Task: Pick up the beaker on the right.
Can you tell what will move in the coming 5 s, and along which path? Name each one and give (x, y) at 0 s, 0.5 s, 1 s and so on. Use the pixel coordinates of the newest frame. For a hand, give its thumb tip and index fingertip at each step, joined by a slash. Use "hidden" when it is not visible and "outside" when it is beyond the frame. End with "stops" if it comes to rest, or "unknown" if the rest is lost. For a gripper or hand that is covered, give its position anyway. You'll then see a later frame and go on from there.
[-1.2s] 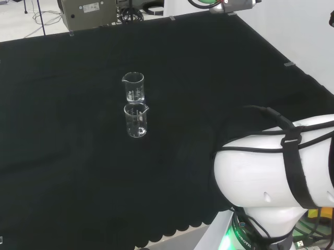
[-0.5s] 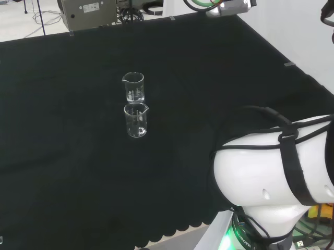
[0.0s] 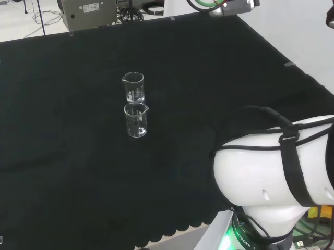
white and black robot hand: outside outside outside (153, 51)/(157, 27) (150, 58)/(152, 35) (146, 69)/(146, 47) (143, 78)/(143, 56) (141, 82)/(139, 61) (139, 85)/(136, 63) (136, 87)/(133, 65) (133, 88)/(130, 66)

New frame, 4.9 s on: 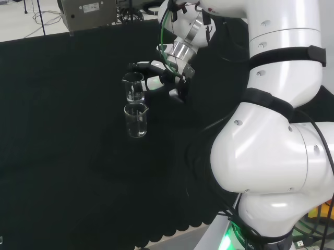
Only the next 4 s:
clear glass beaker: (134, 87) (134, 87) (134, 87) (134, 87) (134, 88) (134, 88) (134, 86) (138, 76) (141, 66)
white and black robot hand: (134, 87)/(130, 66) (132, 89)/(129, 68) (131, 91)/(128, 69) (130, 92)/(128, 70) (129, 92)/(126, 74) (127, 92)/(125, 77) (127, 89)/(126, 75) (129, 78)/(131, 63) (133, 68)/(134, 51)

